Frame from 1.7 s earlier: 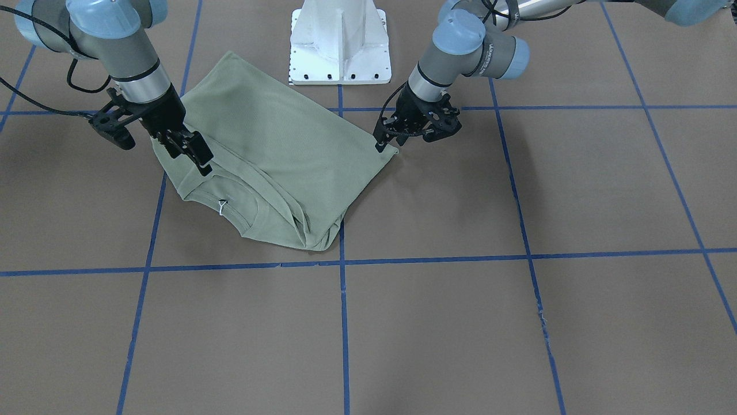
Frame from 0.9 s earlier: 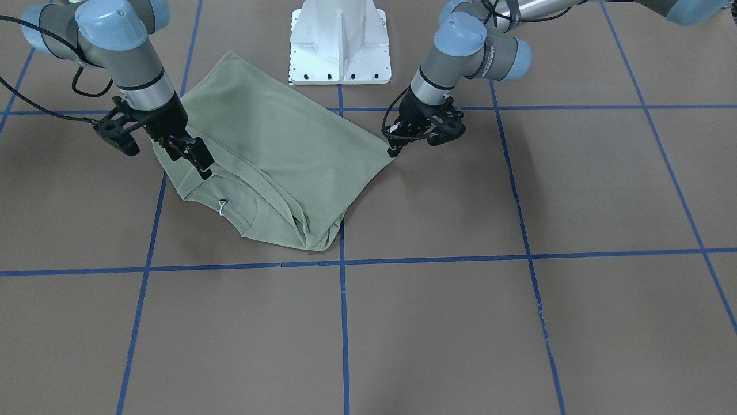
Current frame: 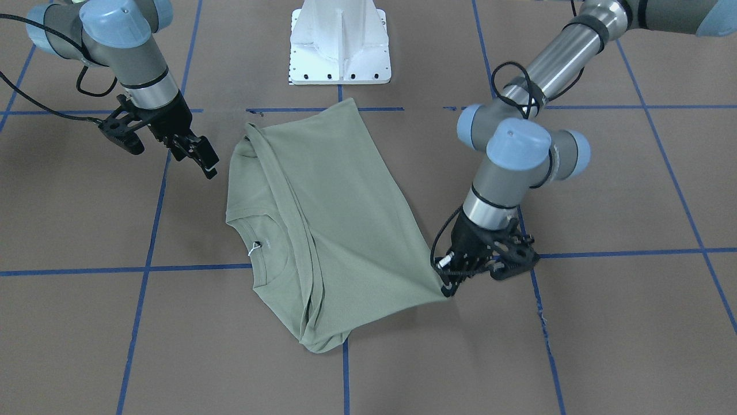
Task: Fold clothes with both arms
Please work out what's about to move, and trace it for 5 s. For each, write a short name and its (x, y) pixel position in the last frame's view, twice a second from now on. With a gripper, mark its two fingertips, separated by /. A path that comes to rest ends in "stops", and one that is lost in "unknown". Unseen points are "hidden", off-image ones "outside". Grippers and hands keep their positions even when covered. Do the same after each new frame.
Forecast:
green T-shirt: (326, 227) (343, 254) (355, 273) stops
robot's left gripper: (446, 289)/(445, 289) (460, 369)/(459, 369) (463, 380)/(461, 381) (479, 360)/(458, 366) (500, 318)/(478, 322) (507, 307)/(486, 310) (511, 301)/(491, 303) (514, 295)/(494, 296) (512, 290)/(491, 292) (507, 280)/(485, 282) (508, 272)/(486, 274)
robot's right gripper: (212, 177)/(184, 160) (218, 179)/(190, 164) (229, 178)/(200, 164) (265, 168)/(233, 158) (309, 153)/(271, 156) (319, 149)/(282, 161) (320, 151)/(286, 165) (320, 157)/(287, 171) (278, 162)/(243, 177) (265, 158)/(228, 173) (309, 182)/(272, 195)

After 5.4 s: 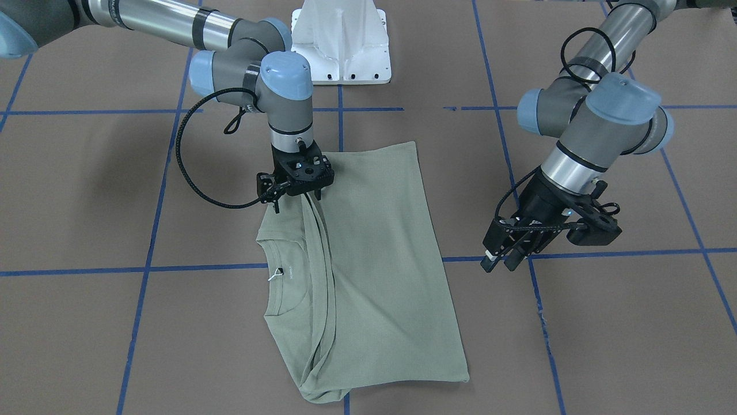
green T-shirt: (357, 274) (357, 274) (357, 274) (357, 274) (357, 274) (357, 274) (353, 267) (346, 253) (340, 240) (336, 232) (335, 230)
robot's left gripper: (506, 268)/(484, 269) (502, 261)/(480, 261) (501, 250)/(478, 249) (499, 244)/(477, 243) (499, 244)/(477, 242) (499, 243)/(477, 242) (497, 243)/(476, 243) (483, 235)/(462, 236) (408, 173)/(391, 176) (387, 134)/(371, 139) (390, 122)/(375, 130)
robot's right gripper: (313, 205)/(275, 216) (263, 227)/(222, 240) (282, 237)/(239, 247) (318, 206)/(279, 200) (317, 184)/(288, 169) (310, 179)/(287, 165) (297, 179)/(289, 174) (291, 170)/(290, 169) (283, 139)/(281, 138) (277, 128)/(275, 127) (278, 124)/(276, 123)

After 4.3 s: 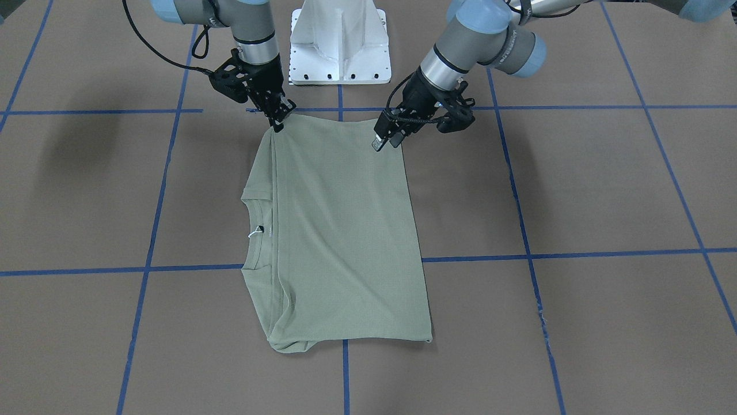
green T-shirt: (336, 233) (335, 231) (334, 228) (334, 227) (333, 226) (332, 223) (329, 213) (325, 203) (321, 193) (321, 213) (320, 233)
robot's left gripper: (390, 144)/(374, 148) (390, 127)/(374, 134) (392, 117)/(377, 125) (397, 113)/(383, 121) (394, 113)/(383, 120) (388, 115)/(387, 116) (389, 103)/(388, 103) (377, 68)/(376, 68) (385, 93)/(385, 94) (394, 168)/(393, 168) (398, 230)/(398, 230)
robot's right gripper: (279, 131)/(277, 130) (278, 125)/(276, 124) (278, 124)/(276, 123) (277, 124)/(276, 123) (277, 123)/(275, 122) (277, 122)/(275, 121) (281, 107)/(280, 106) (281, 87)/(279, 86) (267, 113)/(265, 112) (261, 172)/(259, 170) (262, 236)/(260, 235)

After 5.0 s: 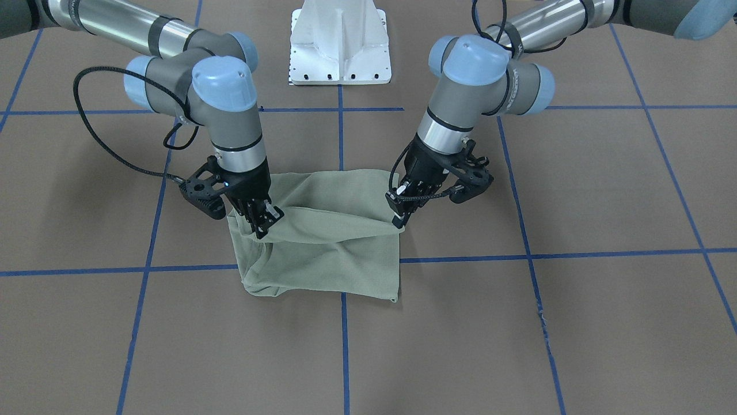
robot's left gripper: (398, 228)/(398, 228) (426, 293)/(418, 295) (451, 297)/(428, 304) (519, 265)/(494, 263) (630, 228)/(602, 220) (695, 158)/(663, 148) outside/(702, 128) outside/(722, 129) outside/(727, 126) stops
robot's right gripper: (262, 235)/(260, 233) (255, 294)/(244, 290) (219, 323)/(178, 313) (119, 310)/(72, 305) outside outside outside outside outside outside outside

